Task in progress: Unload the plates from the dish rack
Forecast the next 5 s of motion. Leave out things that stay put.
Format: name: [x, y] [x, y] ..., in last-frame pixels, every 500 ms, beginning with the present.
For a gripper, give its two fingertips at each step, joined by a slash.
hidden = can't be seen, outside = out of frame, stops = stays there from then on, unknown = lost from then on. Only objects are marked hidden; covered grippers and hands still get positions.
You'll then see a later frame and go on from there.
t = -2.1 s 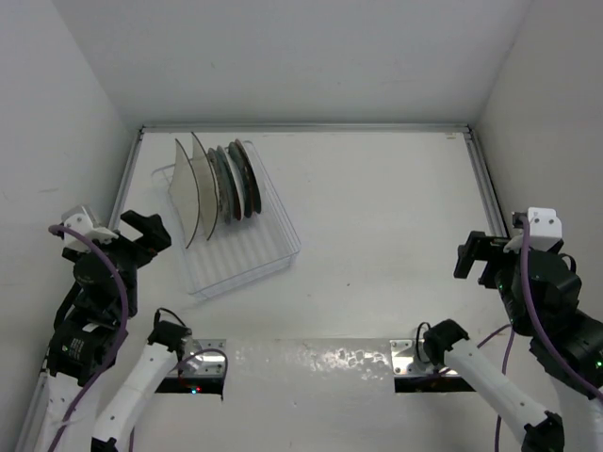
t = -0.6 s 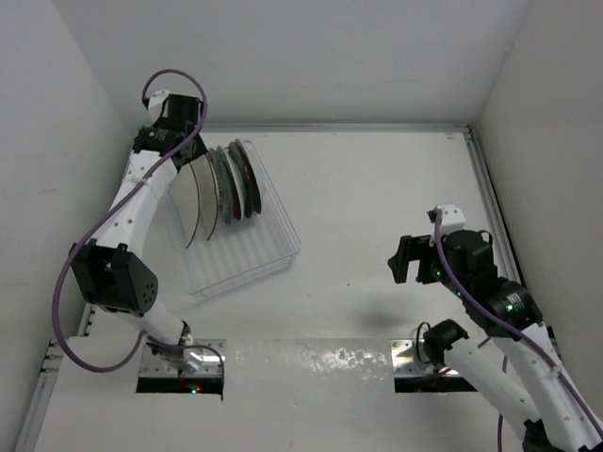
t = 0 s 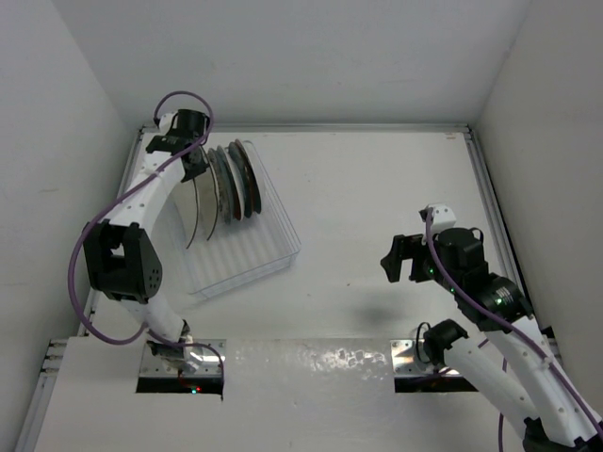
square cream plate with dark rim: [185, 193] [181, 189] [174, 170] [183, 150] [225, 142] [281, 147] [324, 172] [346, 196] [350, 201] [350, 211] [389, 200]
robot's left gripper: [187, 175]/[189, 174] [180, 175]/[181, 174] [168, 147]/[170, 146] [180, 128]/[183, 128] [223, 122]/[225, 122] [301, 135]/[302, 136] [330, 182]/[331, 183] [353, 216]/[353, 217] [359, 224]/[359, 225] [358, 220]/[359, 238] [331, 208]/[340, 237]
robot's right gripper: [382, 259]/[415, 253] [381, 257]/[413, 252] [379, 257]/[412, 252] [376, 254]/[408, 249] [377, 246]/[410, 244] [387, 199]/[419, 206] [414, 174]/[433, 193] [403, 169]/[412, 185] [378, 195]/[386, 204] [377, 210]/[377, 210] [411, 191]/[411, 192]

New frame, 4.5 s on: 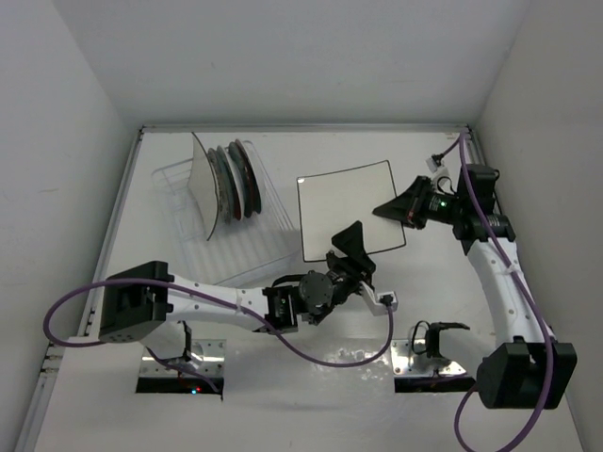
square cream plate with dark rim: [350, 211] [389, 200] [421, 190] [419, 187] [400, 189] [393, 178] stops
robot's left gripper: [359, 222]/[359, 238] [333, 210]/[341, 238] [251, 162]/[289, 177] [194, 168]/[236, 165] [180, 173]/[221, 168] [187, 174]/[227, 170] [194, 163]/[232, 152] [181, 151]/[208, 138] [191, 158]/[207, 150] [199, 165]/[203, 162] [198, 164]/[198, 164]
robot's right gripper: [376, 210]/[376, 210] [408, 192]/[408, 192] [437, 204]/[437, 205] [420, 197]/[421, 201] [405, 198]/[409, 218] [389, 180]/[394, 208] [382, 206]/[400, 230] [364, 246]/[396, 241] [373, 254]/[405, 247] stops

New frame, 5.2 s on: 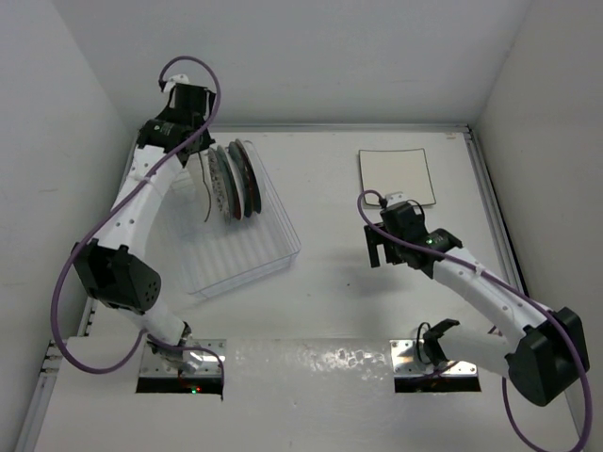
square cream plate with dark rim: [196, 167] [193, 141] [229, 158] [279, 214] [315, 244] [317, 252] [324, 239] [387, 202] [413, 188] [413, 187] [403, 189]
robot's left gripper: [193, 141]/[193, 141] [190, 119]/[190, 119] [257, 145]/[258, 145] [302, 225]/[302, 225] [336, 270]/[336, 270] [336, 279]/[336, 279] [329, 267]/[332, 284] [305, 251]/[323, 274] [224, 206]/[269, 210] [174, 204]/[218, 192] [183, 218]/[225, 209]
robot's right gripper: [376, 255]/[408, 248] [378, 248]/[411, 242] [393, 213]/[426, 219] [376, 188]/[398, 193] [345, 224]/[360, 229] [344, 238]/[346, 239] [350, 231]/[350, 231] [416, 193]/[416, 193] [437, 199]/[437, 199] [422, 200]/[422, 200] [413, 202]/[413, 215]

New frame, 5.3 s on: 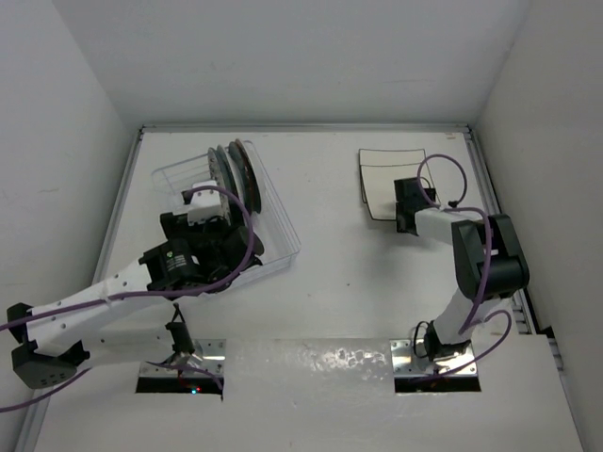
square cream plate with dark rim: [399, 191] [396, 182] [396, 172] stops
round white plate with blue floral border: [220, 186] [220, 186] [220, 186] [220, 186] hidden [220, 186] [220, 186] [216, 177] [216, 153] [241, 144] [306, 216]
robot's left gripper: [183, 221]/[224, 213] [187, 225]/[228, 218] [189, 224]/[229, 218] [207, 219]/[245, 214] [205, 171]/[239, 157] [202, 162]/[220, 153] [214, 170]/[221, 166] [219, 167]/[219, 167] [192, 122]/[192, 122] [274, 153]/[274, 153] [323, 241]/[323, 242]
robot's right gripper: [406, 196]/[405, 218] [396, 182]/[396, 209] [393, 173]/[394, 201] [396, 180]/[397, 209] [370, 194]/[393, 214] [369, 233]/[398, 235] [366, 240]/[394, 241] [367, 238]/[395, 240] [371, 235]/[401, 236] [384, 166]/[412, 174] [369, 179]/[389, 186]

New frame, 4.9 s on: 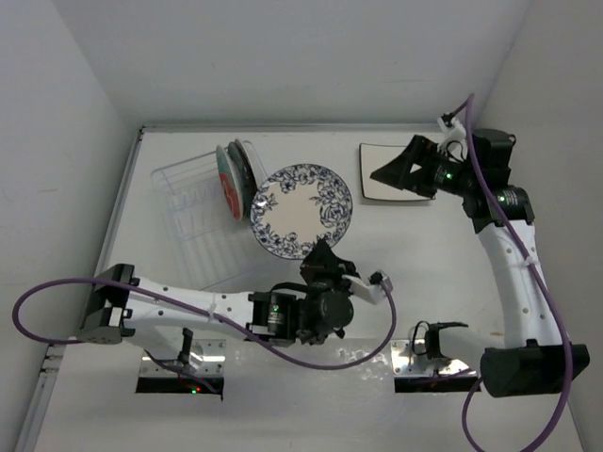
round white plate with blue floral border: [301, 211] [317, 232] [343, 237] [362, 244] [361, 254] stops
round red plate with teal flower: [229, 183] [229, 183] [229, 183] [229, 183] [229, 183] [229, 183] [229, 183] [228, 180] [233, 167] [251, 144] [310, 218]
robot's left gripper: [321, 239]/[321, 239] [339, 262]/[340, 262] [305, 236]/[326, 261] [215, 171]/[260, 168] [194, 159]/[229, 141] [201, 158]/[217, 146] [220, 163]/[229, 156] [224, 161]/[224, 161] [210, 127]/[210, 127] [271, 145]/[271, 145] [330, 245]/[330, 245]
robot's right gripper: [372, 174]/[393, 181] [353, 229]/[353, 229] [388, 231]/[388, 231] [384, 257]/[384, 257] [389, 264]/[415, 277] [410, 243]/[442, 254] [400, 253]/[431, 262] [402, 252]/[433, 260] [403, 240]/[435, 248] [378, 190]/[402, 198] [374, 184]/[392, 193]

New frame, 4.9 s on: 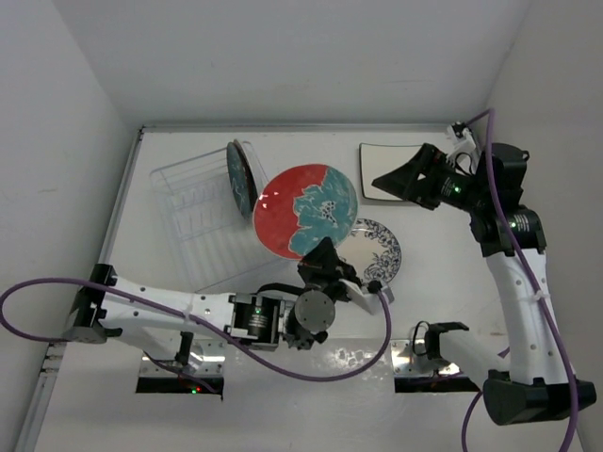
round red plate with teal flower: [305, 212] [325, 237] [342, 249] [359, 239] [361, 248] stops
robot's left gripper: [326, 236]/[327, 236] [349, 269]/[349, 269] [352, 259]/[355, 284] [288, 245]/[317, 270] [236, 228]/[278, 235] [220, 187]/[257, 176] [217, 162]/[250, 148] [219, 163]/[237, 152] [223, 162]/[239, 152] [227, 163]/[238, 155] [235, 159]/[240, 156]
robot's right gripper: [375, 180]/[394, 188] [363, 223]/[378, 232] [372, 240]/[372, 240] [390, 234]/[390, 234] [387, 247]/[393, 252] [382, 264]/[400, 274] [376, 254]/[396, 262] [392, 246]/[421, 257] stops

